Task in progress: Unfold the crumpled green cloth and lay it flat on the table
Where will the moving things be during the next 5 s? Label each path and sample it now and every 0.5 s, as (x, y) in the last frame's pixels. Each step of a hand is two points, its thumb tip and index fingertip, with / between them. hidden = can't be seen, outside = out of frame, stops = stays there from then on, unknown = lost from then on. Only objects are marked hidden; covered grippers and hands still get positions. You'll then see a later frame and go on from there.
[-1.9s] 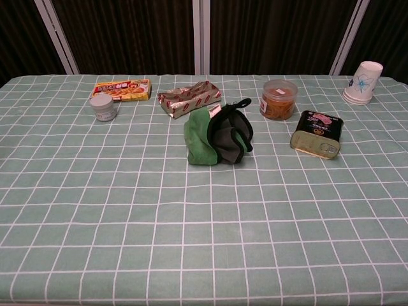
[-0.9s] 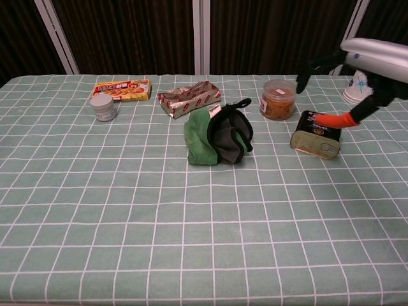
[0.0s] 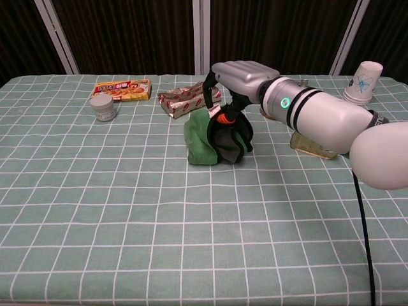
green and grey cloth: (218, 135) (196, 123) (174, 107) (170, 96) (168, 94) (168, 92) (165, 82) (158, 61) (157, 60) (162, 98) (171, 135)
left robot hand: outside outside outside (115, 94)/(108, 81) (130, 118)/(121, 100) (125, 125)/(120, 106) (101, 101)/(101, 89) (74, 49)/(75, 40) (69, 31)/(71, 20) (81, 83)/(73, 71) (85, 135)/(74, 122)
right robot hand: (218, 119)/(210, 108) (192, 69)/(185, 55) (172, 27)/(167, 11) (165, 18)/(160, 4) (162, 15)/(157, 2) (166, 14)/(161, 1) (183, 9)/(178, 1) (202, 1)/(198, 0) outside (220, 65)/(219, 48) (236, 111)/(232, 95)

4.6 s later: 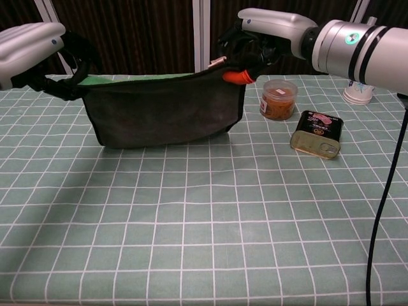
green and grey cloth: (164, 108) (173, 142) (180, 163) (190, 169) (195, 172) (196, 172) stops
left robot hand: (84, 93)/(74, 82) (85, 145)/(74, 133) (102, 181)/(115, 147) (114, 184)/(128, 144) (106, 173)/(123, 133) (121, 168)/(135, 141) (141, 166)/(150, 151) (156, 167)/(156, 155) (162, 172)/(157, 164) (157, 178)/(157, 167) (149, 176)/(149, 167)
right robot hand: (224, 76)/(223, 58) (239, 119)/(235, 104) (249, 156)/(242, 141) (262, 186)/(252, 172) (275, 219)/(241, 165) (289, 174)/(259, 104) (303, 122)/(283, 46) (311, 120)/(292, 47) (314, 119)/(297, 48) (316, 118)/(300, 48) (317, 114)/(301, 44)

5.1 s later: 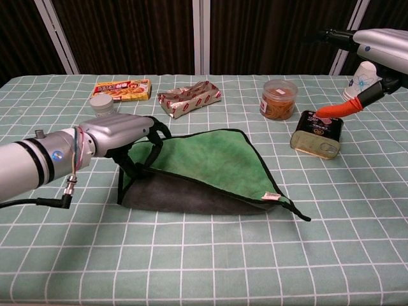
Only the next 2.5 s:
green and grey cloth: (198, 175) (201, 179) (199, 188) (197, 195) stops
left robot hand: (148, 175)/(146, 166) (135, 207)/(136, 196) (136, 251)/(156, 223) (132, 251)/(157, 212) (85, 146)/(99, 112) outside
right robot hand: (317, 113)/(301, 42) (317, 113)/(302, 40) (319, 118)/(302, 44) (331, 116)/(311, 42) (371, 110)/(340, 36) outside

